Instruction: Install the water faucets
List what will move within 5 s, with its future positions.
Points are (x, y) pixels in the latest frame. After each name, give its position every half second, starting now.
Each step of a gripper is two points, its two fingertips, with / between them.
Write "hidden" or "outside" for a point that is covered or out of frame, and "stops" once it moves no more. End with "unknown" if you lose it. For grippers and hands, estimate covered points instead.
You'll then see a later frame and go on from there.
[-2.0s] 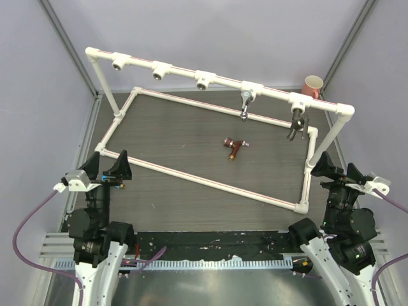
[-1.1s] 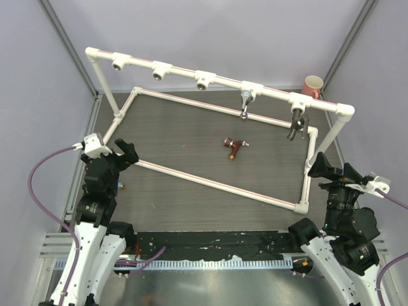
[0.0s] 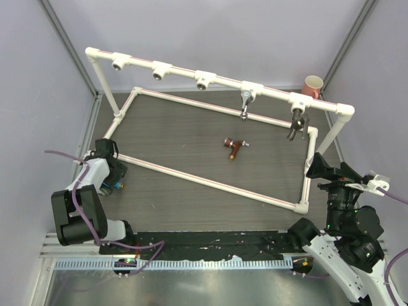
blue faucet: (112, 185) (110, 185) (121, 173) (141, 162) (162, 160) (187, 164) (211, 170) (220, 169) (224, 169) (228, 171) (232, 163)
robot's left gripper: (110, 191)/(120, 177) (114, 188)/(121, 178) (124, 179)/(126, 176) (144, 164)/(147, 161) (165, 162)/(167, 160) (193, 179)/(196, 180) (207, 175)/(210, 178) (217, 172)/(219, 176) (221, 176)/(222, 181) (222, 176)/(223, 183) (214, 161)/(228, 185)
robot's right gripper: (317, 152)/(342, 161) (317, 152)/(342, 161) (318, 152)/(343, 161) (291, 155)/(314, 153) (247, 167)/(263, 164) (229, 174)/(243, 171) (227, 171)/(242, 165) (220, 173)/(231, 165) (220, 170)/(229, 163) (220, 171)/(225, 167) (228, 158)/(234, 156)

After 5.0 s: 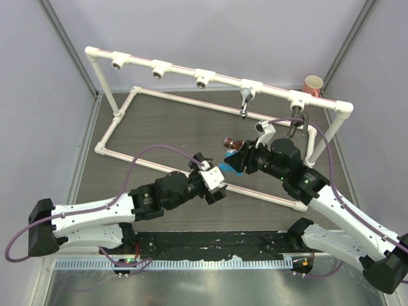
blue faucet: (232, 163) (228, 163) (229, 162) (226, 162) (223, 159) (220, 155) (217, 157) (217, 157) (215, 156) (192, 151) (188, 150)
robot's left gripper: (213, 160)/(227, 184) (219, 167)/(240, 184) (226, 170)/(240, 177) (223, 169)/(223, 169) (205, 165)/(215, 168) (210, 170)/(228, 180) (216, 168)/(228, 173) (215, 162)/(219, 164) (210, 161)/(215, 162) (187, 156)/(192, 156) (178, 154)/(181, 154)
robot's right gripper: (227, 159)/(234, 157) (226, 158)/(234, 158) (228, 156)/(236, 158) (226, 155)/(234, 157) (222, 153)/(229, 156) (220, 149)/(228, 151) (217, 150)/(225, 152) (216, 151)/(224, 153) (214, 149)/(221, 152) (215, 149)/(230, 150) (206, 169)/(221, 154)

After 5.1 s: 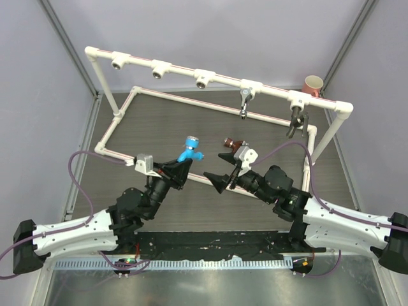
blue faucet: (190, 150) (210, 154) (214, 156) (214, 156) (214, 159) (213, 160) (212, 160) (191, 154) (154, 147) (140, 154) (142, 151)
robot's left gripper: (186, 157)/(190, 158) (207, 160)/(210, 162) (203, 158)/(210, 161) (172, 138)/(195, 144) (194, 152)/(214, 158) (206, 163)/(219, 168) (211, 167)/(216, 169) (194, 158)/(197, 160) (147, 154)/(152, 155) (140, 158)/(145, 159) (141, 158)/(146, 160)
robot's right gripper: (205, 172)/(219, 154) (207, 169)/(218, 152) (212, 164)/(216, 157) (215, 165)/(219, 159) (214, 169)/(218, 162) (213, 171)/(217, 164) (213, 171)/(216, 164) (209, 167)/(220, 150) (203, 127)/(223, 110) (251, 65)/(272, 61) (268, 85)/(285, 83)

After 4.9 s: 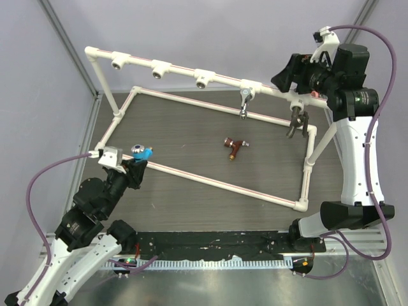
blue faucet: (140, 154) (153, 139) (172, 114) (181, 106) (183, 103) (181, 105) (165, 105) (164, 105) (164, 104) (159, 100) (157, 100)
white pipe frame with mounted taps: (218, 124) (217, 124) (214, 130) (214, 132) (215, 132) (213, 131) (203, 130) (200, 131) stops
robot's left gripper: (141, 158)/(145, 160) (151, 148)/(156, 149) (173, 120)/(178, 122) (177, 107)/(182, 109) (182, 107)/(186, 109) (180, 109)/(185, 112) (163, 109)/(169, 111) (163, 111)/(169, 113) (162, 107)/(167, 109) (157, 104)/(163, 106) (156, 104)/(161, 105)
robot's right gripper: (273, 80)/(292, 78) (258, 92)/(271, 86) (252, 102)/(266, 97) (287, 106)/(310, 108) (321, 119)/(346, 130) (309, 126)/(334, 134) (273, 133)/(292, 132) (264, 142)/(277, 138) (271, 147)/(274, 146) (290, 138)/(309, 137) (307, 140)/(333, 143)

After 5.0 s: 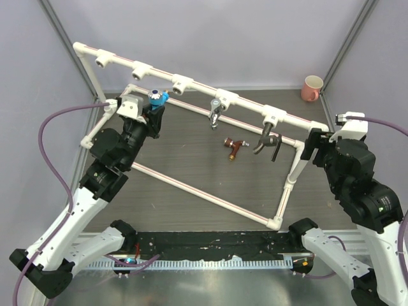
blue faucet: (157, 99) (153, 102) (147, 99) (152, 99) (150, 96) (151, 96) (151, 98) stops
white pipe frame with mounted taps: (200, 131) (193, 129) (188, 129) stops
robot's left gripper: (156, 104)/(161, 105) (153, 107)/(159, 108) (141, 104)/(147, 106) (152, 103)/(157, 105) (149, 100)/(154, 101) (150, 100)/(156, 101) (150, 101)/(155, 102) (150, 101)/(155, 102) (150, 102)/(155, 103) stops
robot's right gripper: (307, 140)/(333, 143) (290, 140)/(311, 139) (284, 141)/(301, 138) (288, 141)/(301, 140) (291, 141)/(301, 140) stops

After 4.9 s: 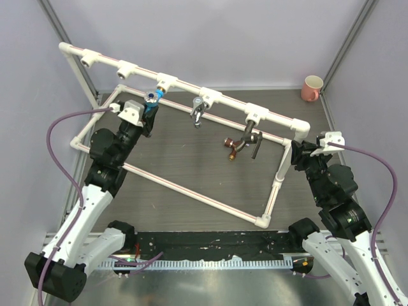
blue faucet: (153, 99) (157, 99) (159, 100) (160, 102) (163, 105) (161, 106) (154, 106) (149, 106) stops
robot's left gripper: (150, 103)/(156, 105) (153, 103)/(158, 106) (153, 105)/(157, 109) (154, 105)/(157, 109) (155, 105)/(158, 109) (158, 109)/(163, 118) (142, 119)/(149, 122) (113, 142)/(127, 133) (123, 126)/(135, 114) (130, 110)/(139, 99) (143, 106)/(149, 100)
robot's right gripper: (292, 142)/(300, 141) (292, 141)/(300, 141) (292, 141)/(300, 141) (292, 142)/(300, 141) (292, 142)/(300, 141) (292, 142)/(300, 142) (292, 143)/(300, 143) (292, 145)/(300, 144) (284, 151)/(302, 148) stops

